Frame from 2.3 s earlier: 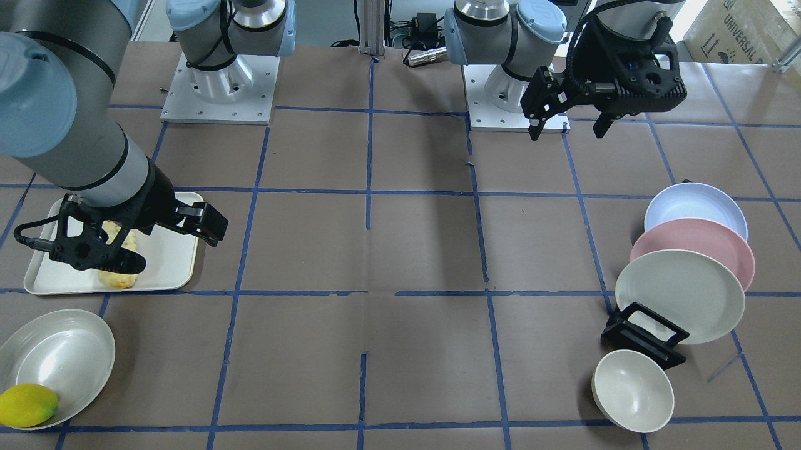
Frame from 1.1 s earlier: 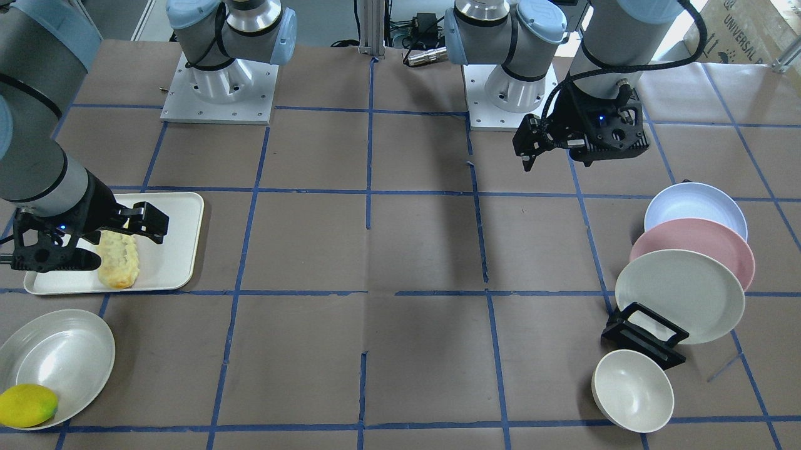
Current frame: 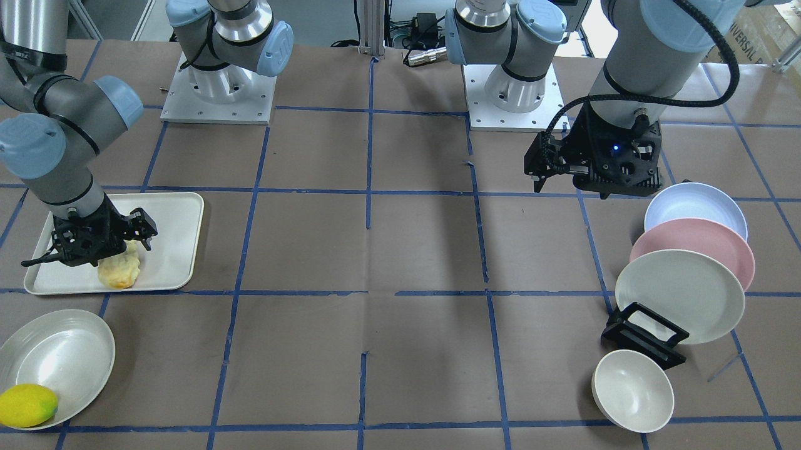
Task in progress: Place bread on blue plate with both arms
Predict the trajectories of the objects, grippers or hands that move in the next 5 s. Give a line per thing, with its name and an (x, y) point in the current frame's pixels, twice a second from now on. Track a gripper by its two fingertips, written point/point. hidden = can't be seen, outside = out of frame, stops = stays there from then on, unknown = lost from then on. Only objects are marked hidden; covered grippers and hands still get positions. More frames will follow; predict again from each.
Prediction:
long yellow bread: (118, 255) (118, 255) (119, 253) (126, 247) (132, 241) (146, 235) (170, 228) (194, 222) (193, 220) (174, 222) (173, 222)
robot's left gripper: (599, 194)/(539, 189) (604, 192)/(545, 185) (627, 181)/(567, 177) (703, 157)/(646, 150) (785, 149)/(737, 134) (792, 190)/(758, 172) (764, 227)/(734, 211) (755, 246)/(725, 231) (748, 246)/(725, 234) (736, 245)/(717, 235) (732, 239)/(729, 238)
robot's right gripper: (145, 248)/(95, 262) (144, 249)/(98, 261) (116, 254)/(105, 257) (98, 247)/(93, 248) (117, 242)/(112, 243) (160, 249)/(154, 249) (185, 239)/(179, 239) (200, 224)/(195, 224) (176, 228)/(171, 228) stops

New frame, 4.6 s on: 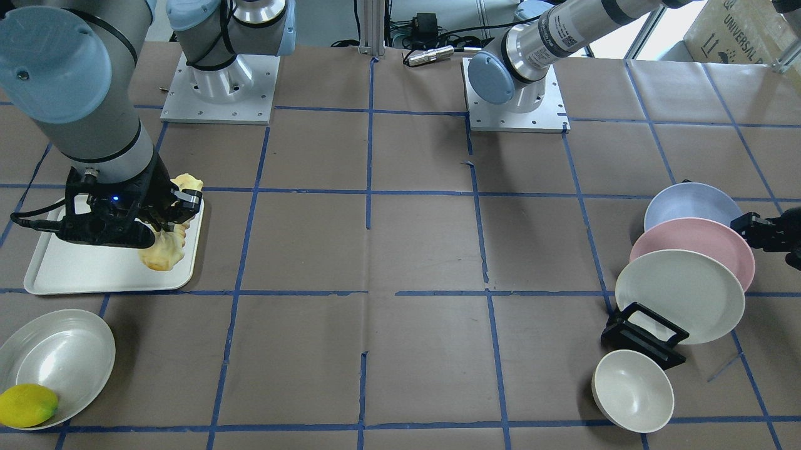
long yellow bread: (171, 222) (173, 222) (174, 222) (174, 222) (174, 222) (188, 222) (210, 223) (235, 229) (260, 235) (291, 251) (330, 279)
blue plate: (696, 221) (707, 213) (709, 202) (687, 183) (666, 164) (578, 181) (484, 212) (441, 245) (399, 277) (375, 296) (378, 296)
robot's left gripper: (734, 244)/(719, 236) (734, 239)/(731, 238) (769, 218)/(766, 217) (774, 167)/(771, 165) (733, 173)/(729, 171) (632, 194)/(628, 192) (516, 238)/(512, 236) (432, 295)/(428, 294) (418, 305)/(414, 304) (433, 303)/(410, 296) (501, 280)/(446, 266)
robot's right gripper: (170, 228)/(164, 228) (171, 228)/(166, 227) (173, 228)/(168, 227) (173, 228)/(168, 228) (174, 228)/(169, 227) (187, 229)/(181, 228) (207, 225)/(202, 225) (200, 226)/(194, 225) (232, 230)/(226, 229) (301, 260)/(295, 258) (364, 299)/(359, 297)

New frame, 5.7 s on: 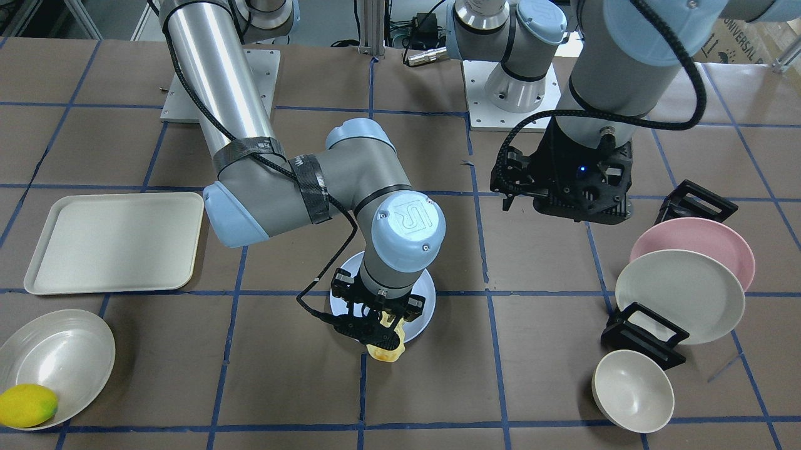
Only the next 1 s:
robot's left gripper: (572, 216)/(507, 207) (584, 206)/(519, 199) (586, 202)/(521, 194)
robot's right gripper: (386, 316)/(350, 303) (336, 318)/(278, 319) (222, 291)/(157, 303)

